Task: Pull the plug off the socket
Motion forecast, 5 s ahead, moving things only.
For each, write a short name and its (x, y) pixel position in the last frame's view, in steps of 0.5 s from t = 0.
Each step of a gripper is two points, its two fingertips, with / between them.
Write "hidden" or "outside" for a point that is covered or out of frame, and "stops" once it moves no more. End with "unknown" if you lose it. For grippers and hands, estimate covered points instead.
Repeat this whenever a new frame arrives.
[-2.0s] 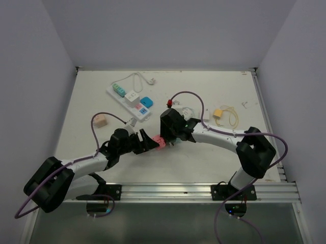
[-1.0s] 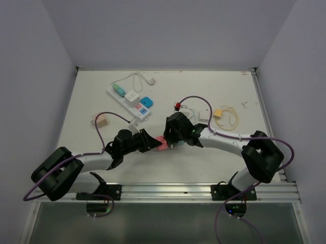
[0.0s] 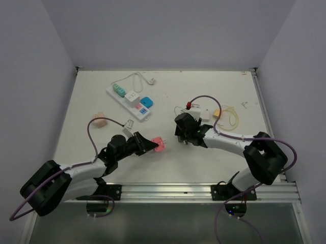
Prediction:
pink flat plug adapter: (158, 144) (159, 132) (169, 123) (171, 122) hidden hidden hidden (164, 117) hidden (164, 117) (164, 117)
dark green cube socket: (183, 138) (191, 141) (199, 139) (194, 143) (184, 147) (175, 146) (165, 145) (165, 145) (165, 145) (166, 146) (167, 147)
robot's left gripper: (156, 145)/(157, 144) (157, 132)/(159, 131) (168, 123)/(170, 122) (166, 123)/(174, 120) (152, 118)/(164, 115) (131, 127)/(146, 127) (129, 134)/(145, 137) (158, 132)/(170, 145) (164, 137)/(171, 152) (164, 140)/(169, 152) (166, 141)/(169, 151)
robot's right gripper: (179, 129)/(190, 130) (187, 133)/(198, 133) (194, 130)/(206, 130) (189, 137)/(200, 135) (178, 145)/(189, 143) (158, 142)/(170, 138) (153, 133)/(171, 128) (189, 128)/(207, 129) (193, 134)/(211, 136) stops

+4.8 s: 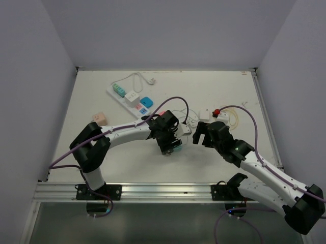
dark green cube socket: (167, 147) (167, 147) (166, 147) (168, 146) (170, 145) (170, 143) (172, 140) (166, 159) (151, 149) (125, 138) (109, 135)
light teal charger with cable: (177, 147) (178, 147) (174, 144) (173, 139) (174, 136) (173, 134) (175, 130) (190, 105) (200, 106) (209, 121) (211, 124)
robot's left gripper: (165, 141)/(169, 151) (166, 141)/(170, 151) (161, 141)/(168, 150) (163, 139)/(171, 145) (163, 142)/(171, 147) (163, 141)/(171, 146) (165, 139)/(173, 143) (160, 164)/(167, 169) (149, 144)/(159, 147) (119, 135)/(131, 136) (102, 135)/(113, 133)
robot's right gripper: (194, 136)/(211, 138) (188, 140)/(204, 142) (175, 139)/(188, 142) (171, 137)/(178, 139) (172, 137)/(175, 137) (171, 133)/(175, 133) (173, 128)/(177, 129) (193, 95)/(198, 97) (193, 103)/(197, 104) (206, 119)/(210, 121) (208, 121)/(214, 124)

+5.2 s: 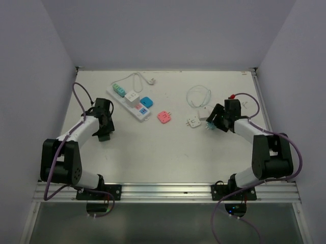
pink flat plug adapter: (164, 117) (164, 117) (164, 117) (164, 117) (164, 117) (172, 122) (180, 127) (179, 127) hidden hidden hidden
white power strip: (128, 103) (128, 103) (128, 103) (128, 103) (128, 103) (138, 119) (148, 136) (154, 144) (156, 144) stops
white cube adapter: (132, 98) (132, 98) (132, 98) (132, 98) (132, 98) (143, 115) (154, 133) (159, 141) (160, 141) hidden hidden
blue flat plug adapter: (147, 102) (147, 102) (147, 102) hidden hidden hidden hidden hidden hidden (176, 143) (176, 143)
small green USB plug: (116, 87) (116, 87) (116, 87) (116, 87) (116, 87) (126, 104) (136, 120) (140, 128) (141, 128) stops
small teal USB plug: (121, 92) (121, 92) (121, 92) (121, 92) (121, 92) (132, 108) (142, 125) (147, 133) stops
robot's left gripper: (98, 134)/(109, 131) (93, 132)/(110, 127) (84, 124)/(101, 116) (84, 123)/(101, 115) (86, 124)/(103, 115) (89, 122)/(106, 115) (94, 122)/(111, 116) (107, 125)/(123, 121) (128, 146)/(142, 140) (137, 147)/(149, 141) (141, 145)/(152, 139)
robot's right gripper: (207, 120)/(217, 126) (198, 117)/(212, 120) (156, 117)/(170, 110) (138, 119)/(149, 109) (138, 119)/(147, 111) (150, 133)/(159, 124) (163, 155)/(172, 145) (167, 164)/(179, 152) (160, 150)/(172, 138) (156, 145)/(167, 134) (156, 144)/(164, 136)

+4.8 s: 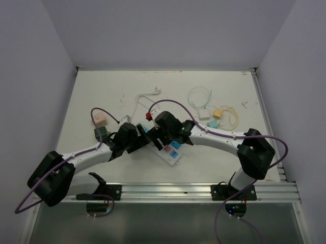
white power strip: (158, 144) (158, 144) (160, 143) (162, 140) (164, 139) (162, 141) (160, 142) (158, 143) (157, 144) (152, 148) (152, 148)
blue flat plug adapter: (176, 143) (176, 143) (178, 143) (180, 142) (182, 141) (180, 142) (177, 145) (175, 146) (174, 149) (170, 153) (169, 153)
small green USB plug: (143, 128) (143, 127) (145, 125) (149, 121) (150, 120) (149, 121) (147, 122) (146, 123) (145, 124) (142, 127) hidden
small teal USB plug: (148, 132) (147, 131) (149, 129) (153, 126) (155, 125) (153, 127) (151, 129) (150, 129) (149, 130) (145, 134) hidden
robot's left gripper: (139, 146)/(151, 140) (143, 145)/(151, 140) (145, 144)/(151, 140) (150, 141)/(155, 138) (151, 140)/(156, 137) (151, 140)/(156, 136) (145, 142)/(152, 138) (144, 142)/(151, 139) (139, 145)/(150, 140) (129, 149)/(145, 144) (138, 153)/(155, 146)
robot's right gripper: (156, 144)/(166, 135) (156, 144)/(164, 136) (157, 143)/(165, 136) (160, 140)/(169, 133) (153, 126)/(163, 119) (196, 120)/(208, 120) (196, 127)/(204, 132) (201, 123)/(205, 129) (206, 124)/(217, 133) (189, 129)/(203, 131) (184, 134)/(199, 134)

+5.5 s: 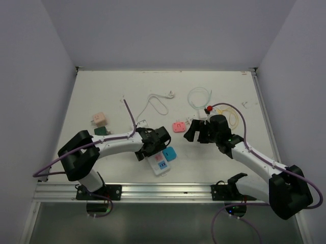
white power strip: (151, 148) (151, 149) (149, 147) (147, 145) (150, 143) (150, 143) (150, 142) (148, 143) (148, 143) (149, 142) (152, 142)
blue flat plug adapter: (169, 154) (168, 155) (165, 153) (161, 153) (164, 151) (166, 150) (167, 149) (189, 143) (192, 142) (192, 143) hidden
robot's left gripper: (144, 156)/(159, 148) (145, 157)/(159, 150) (143, 154)/(157, 148) (141, 151)/(154, 146) (145, 150)/(157, 144) (145, 151)/(157, 145) (144, 150)/(155, 144) (143, 150)/(154, 143) (143, 150)/(154, 144) (143, 151)/(154, 144) (148, 149)/(159, 143)
robot's right gripper: (184, 136)/(199, 136) (183, 137)/(197, 137) (177, 141)/(189, 140) (169, 145)/(179, 146) (162, 151)/(172, 152) (164, 150)/(166, 151) (167, 149)/(169, 149) (192, 137)/(194, 138) (193, 142)/(194, 143) (192, 137)/(203, 143) (173, 144)/(186, 145)

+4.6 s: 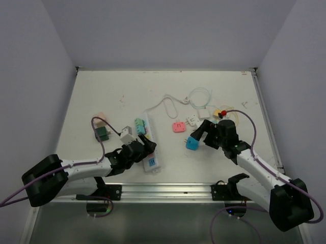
white power strip: (149, 142) (153, 142) (155, 142) (157, 141) (162, 139) (165, 139) (166, 139) (166, 139) (167, 140) (169, 142) (168, 142)
small green USB plug: (139, 123) (144, 122) (146, 122) (145, 123) (148, 123) (150, 125) (151, 124) (153, 124) stops
small teal USB plug: (141, 130) (145, 129) (148, 129) (148, 129) (151, 130) (154, 131) (155, 131) (156, 131) stops
robot's left gripper: (144, 150)/(155, 144) (149, 149)/(161, 143) (151, 150)/(162, 143) (152, 150)/(163, 143) (152, 145)/(163, 137) (147, 142)/(156, 133) (145, 139)/(154, 133) (153, 133)/(158, 129) (156, 132)/(159, 130) (156, 134)/(158, 132) (155, 135)/(157, 133)
robot's right gripper: (191, 135)/(204, 140) (167, 148)/(180, 148) (158, 155)/(169, 154) (160, 156)/(164, 155) (167, 152)/(172, 151) (172, 153)/(176, 151) (172, 153)/(177, 151) (173, 153)/(177, 151) (167, 151)/(177, 147) (162, 145)/(172, 142) (165, 144)/(169, 143)

